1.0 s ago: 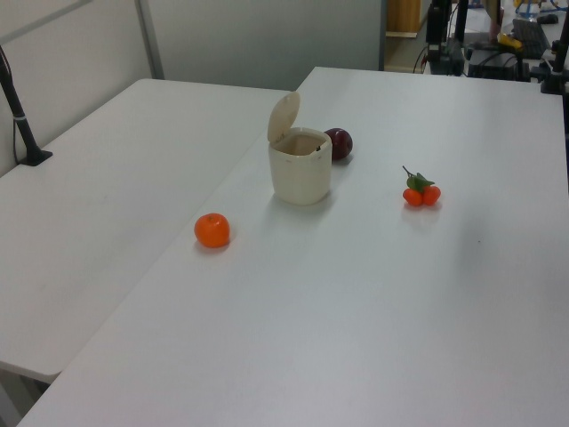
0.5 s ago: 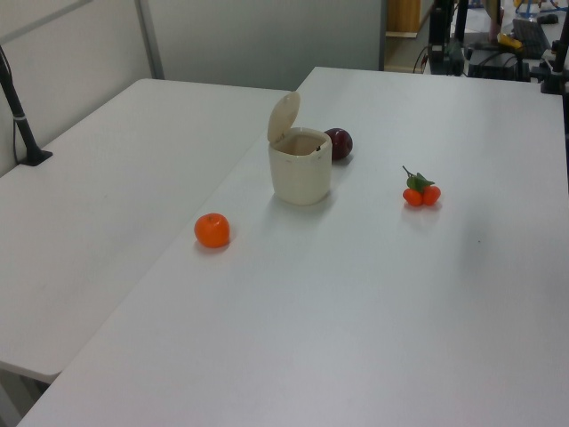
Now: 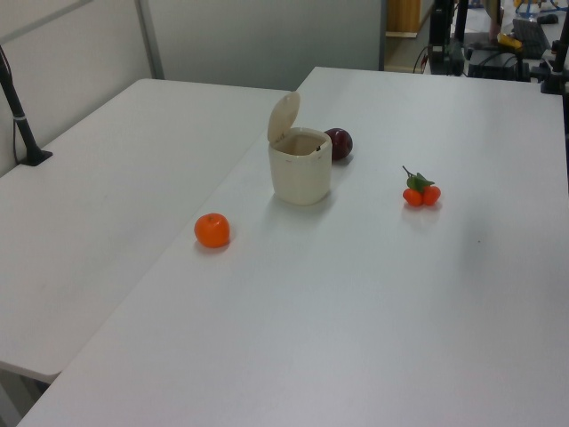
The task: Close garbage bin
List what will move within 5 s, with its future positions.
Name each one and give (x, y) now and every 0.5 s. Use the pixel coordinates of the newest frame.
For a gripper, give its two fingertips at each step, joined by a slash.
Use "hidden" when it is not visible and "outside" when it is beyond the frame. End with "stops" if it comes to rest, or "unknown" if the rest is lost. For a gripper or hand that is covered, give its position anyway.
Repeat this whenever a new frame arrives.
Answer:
cream garbage bin lid: (284, 117) (284, 117) (284, 117) (284, 117) (284, 117) (284, 117) (284, 117) (286, 118) (293, 127) (297, 135) (299, 140)
gripper: (444, 44)/(437, 62) (441, 56)/(439, 61) (431, 58)/(431, 58) (379, 69)/(378, 69) (324, 67)/(323, 68) (291, 78)/(290, 78) (279, 90)/(279, 90) (282, 95)/(282, 95) (300, 113)/(300, 113) (307, 130)/(307, 130) (310, 140)/(310, 140)

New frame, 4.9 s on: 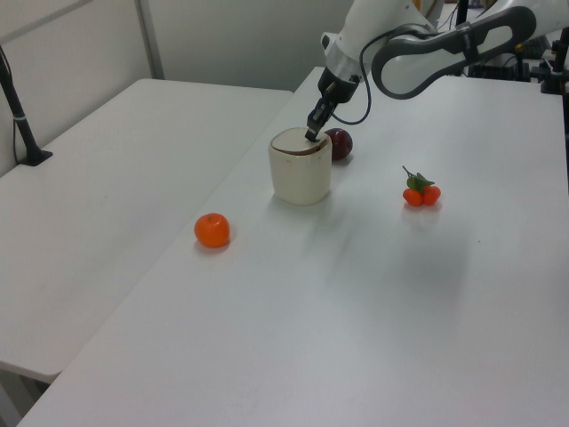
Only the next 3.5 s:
gripper: (309, 137)/(309, 137) (311, 142)/(310, 143) (311, 143)/(310, 143) (311, 143)/(310, 143) (312, 142)/(312, 142) (341, 109)/(340, 109) (401, 80)/(401, 80) (432, 63)/(430, 69)

